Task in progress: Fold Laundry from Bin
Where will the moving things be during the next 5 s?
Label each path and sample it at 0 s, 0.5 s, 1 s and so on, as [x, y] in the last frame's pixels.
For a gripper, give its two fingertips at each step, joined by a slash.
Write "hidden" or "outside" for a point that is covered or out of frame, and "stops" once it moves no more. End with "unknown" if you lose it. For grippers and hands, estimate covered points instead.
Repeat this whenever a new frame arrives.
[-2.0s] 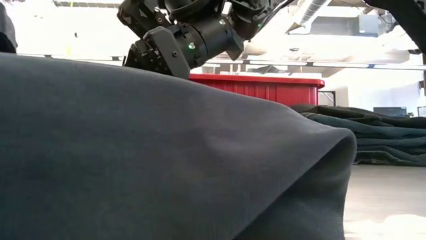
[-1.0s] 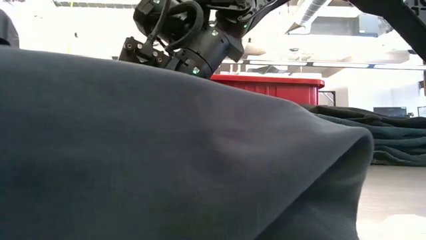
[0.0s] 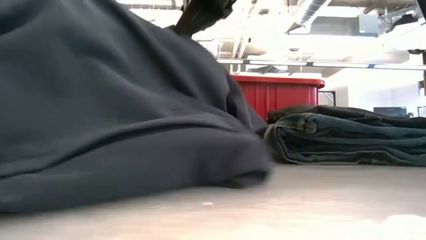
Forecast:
dark gray drawstring shorts: [106, 110] [111, 69] [118, 71] [125, 143] [136, 151] [130, 151] [121, 155] [146, 166] [153, 168] stops
right gripper: [163, 48]/[168, 51] [146, 10]/[150, 13] [156, 28]/[162, 33] [217, 105]/[228, 114] [262, 80]/[270, 86] [260, 89]/[266, 94] [206, 137]/[223, 153] [308, 166]/[378, 169] [296, 132]/[356, 139] [245, 85]/[278, 100] [195, 38]/[199, 61]

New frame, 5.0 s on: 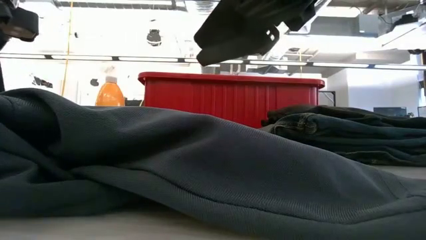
left gripper: [3, 103]/[0, 103] [37, 86]/[33, 76] [77, 73]/[76, 64] [87, 73]/[89, 58] [57, 90]/[70, 78] [37, 94]/[48, 76] [0, 83]/[13, 69] outside outside outside outside
right gripper: [195, 38]/[199, 61] [192, 39]/[197, 62] [190, 39]/[197, 63] [190, 39]/[197, 63] [190, 39]/[197, 63] [190, 39]/[197, 63] [190, 39]/[197, 63] [187, 44]/[194, 64] [188, 42]/[195, 63] [185, 33]/[193, 57] [184, 25]/[191, 52]

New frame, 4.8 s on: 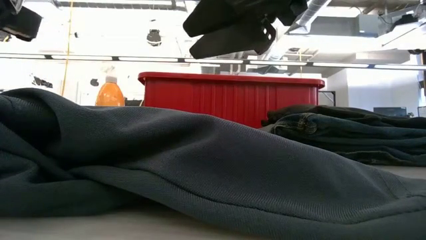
dark gray drawstring shorts: [153, 168] [152, 168] [160, 167] [157, 162] [102, 145] [128, 145] [156, 144] [176, 139] [180, 137] [181, 137] [184, 137]
left gripper: outside outside outside [5, 96]/[6, 93] [34, 46]/[40, 46] [89, 71]/[89, 75] [143, 81]/[139, 89] [171, 41]/[167, 47] [166, 23]/[160, 27] outside [100, 63]/[97, 67]
right gripper: [184, 27]/[191, 53] [184, 21]/[191, 49] [191, 11]/[197, 36] [197, 0]/[203, 18] [200, 9]/[211, 9] [268, 57]/[293, 53] [329, 105]/[362, 102] [342, 133]/[363, 139] [328, 80]/[341, 85] [270, 27]/[279, 32] [223, 65]/[233, 69]

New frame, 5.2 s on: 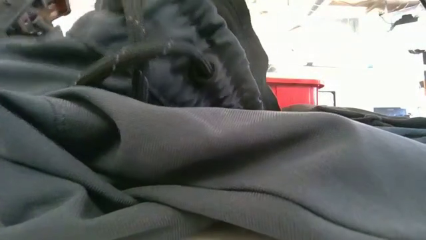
dark gray drawstring shorts: [186, 138] [230, 143] [313, 150] [312, 150] [310, 150] [286, 147] [303, 110] [314, 118] [326, 127] [312, 130] [261, 124]
left gripper: [100, 63]/[97, 67] [103, 83]/[103, 80] [95, 75]/[97, 69] [93, 77]/[95, 71] [93, 77]/[96, 71] [93, 77]/[96, 71] [93, 77]/[96, 71] [93, 83]/[97, 76] [94, 88]/[97, 82] [94, 91]/[98, 85] outside
right gripper: [223, 80]/[233, 83] [319, 120]/[333, 120] [407, 105]/[423, 108] [397, 84]/[411, 83] [399, 137]/[419, 137] [386, 127]/[406, 127] [393, 60]/[406, 60] [402, 89]/[413, 89] [411, 119]/[420, 119] [416, 137]/[425, 137] outside

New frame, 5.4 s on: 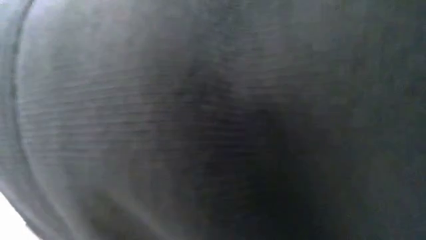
dark gray drawstring shorts: [220, 120] [222, 120] [221, 120] [232, 120] [250, 132] [250, 136] [246, 133] [246, 133] [246, 133] [240, 145] [256, 102]
left gripper: outside outside outside [67, 8]/[69, 0] [70, 10]/[74, 2] [87, 45]/[88, 23] [93, 77]/[112, 35] [126, 110]/[141, 67] [136, 130]/[150, 100] [140, 137]/[145, 130] [165, 70]/[169, 61]
right gripper: outside outside outside [313, 120]/[326, 120] [319, 124]/[332, 124] [321, 125]/[338, 125] [366, 83]/[383, 83] outside outside [379, 120]/[396, 120] [363, 55]/[375, 55]

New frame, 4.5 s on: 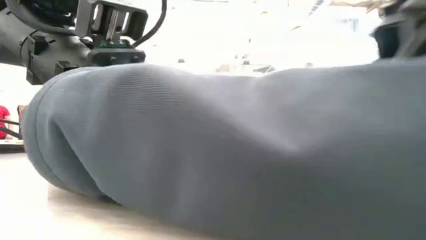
dark gray drawstring shorts: [240, 145] [256, 102] [270, 62] [281, 27] [305, 56] [332, 77] [358, 82] [363, 86] [363, 88] stops
left gripper: [140, 137]/[145, 130] [165, 70]/[169, 61] [180, 30]/[183, 20] outside [319, 43]/[319, 37] [336, 48]/[336, 40] [364, 57]/[364, 47] [367, 70]/[371, 50] [358, 81]/[368, 47] [342, 78]/[354, 46] [325, 70]/[336, 45]
right gripper: [379, 120]/[396, 120] [363, 55]/[375, 55] [353, 17]/[363, 17] outside [336, 57]/[343, 57] [339, 57]/[347, 57] [345, 57]/[355, 57] [335, 57]/[345, 57] [333, 62]/[344, 59] [331, 62]/[342, 59] [329, 61]/[339, 58]

